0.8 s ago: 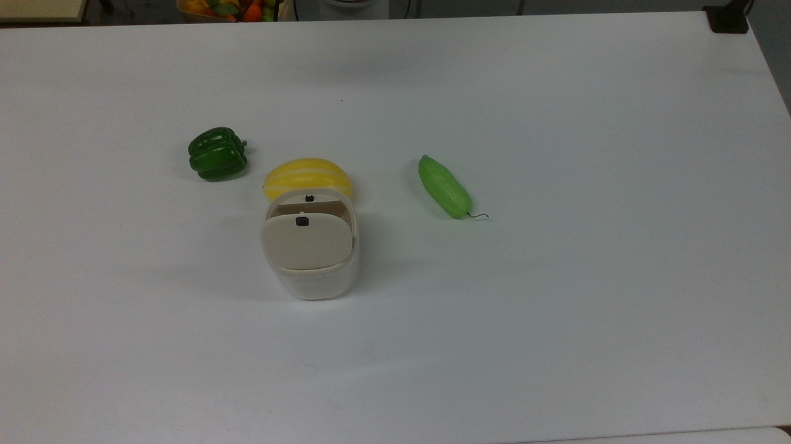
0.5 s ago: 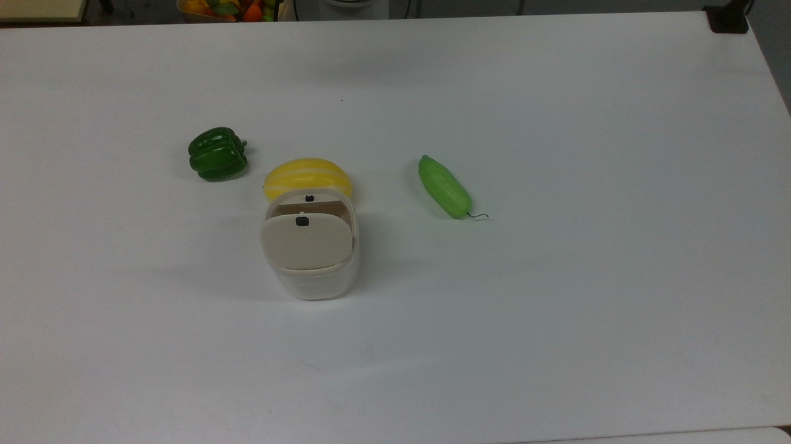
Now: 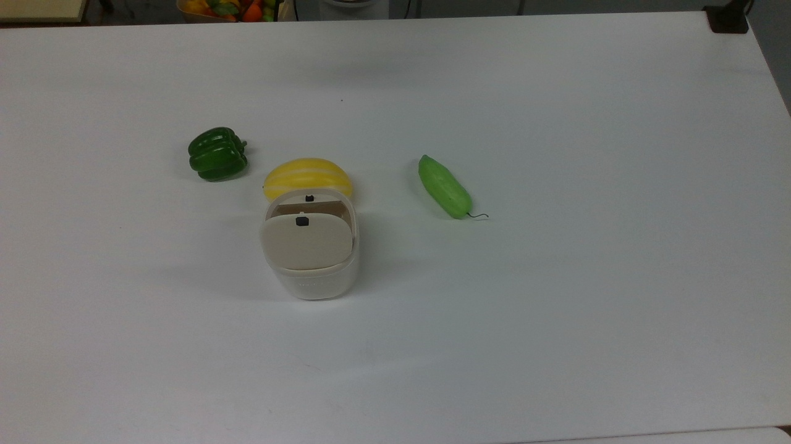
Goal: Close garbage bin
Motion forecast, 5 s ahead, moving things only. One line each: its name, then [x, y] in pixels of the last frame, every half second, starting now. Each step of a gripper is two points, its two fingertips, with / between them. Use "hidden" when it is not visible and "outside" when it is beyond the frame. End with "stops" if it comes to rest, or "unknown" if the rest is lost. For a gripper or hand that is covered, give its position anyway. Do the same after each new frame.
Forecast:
gripper: outside outside outside/[289, 4] [262, 33]/[270, 34] [263, 92]/[264, 92] [260, 125]/[260, 125] [272, 161]/[272, 161] [294, 189]/[295, 189] [304, 206]/[304, 206] [297, 199]/[297, 199] [292, 193]/[293, 193]

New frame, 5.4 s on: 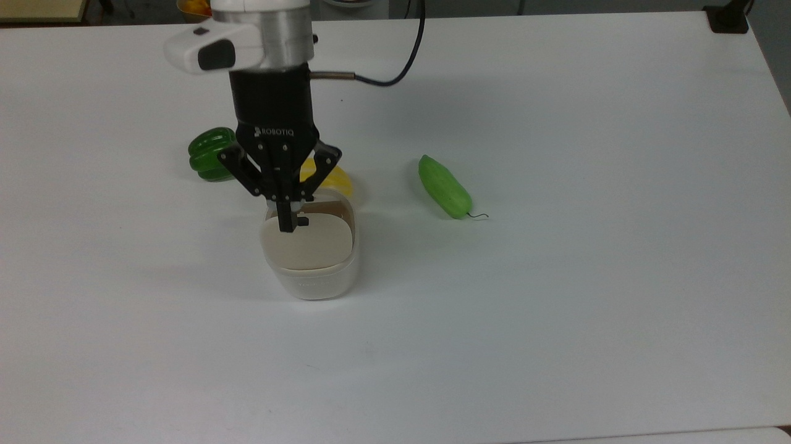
gripper: [288, 229]/[289, 229] [297, 245]/[298, 245] [311, 224]/[312, 224] [317, 216]/[317, 216] [319, 218]/[320, 218] [319, 219]/[320, 219] [309, 172]/[310, 172] [277, 65]/[297, 65] [228, 23]/[294, 28] outside unknown

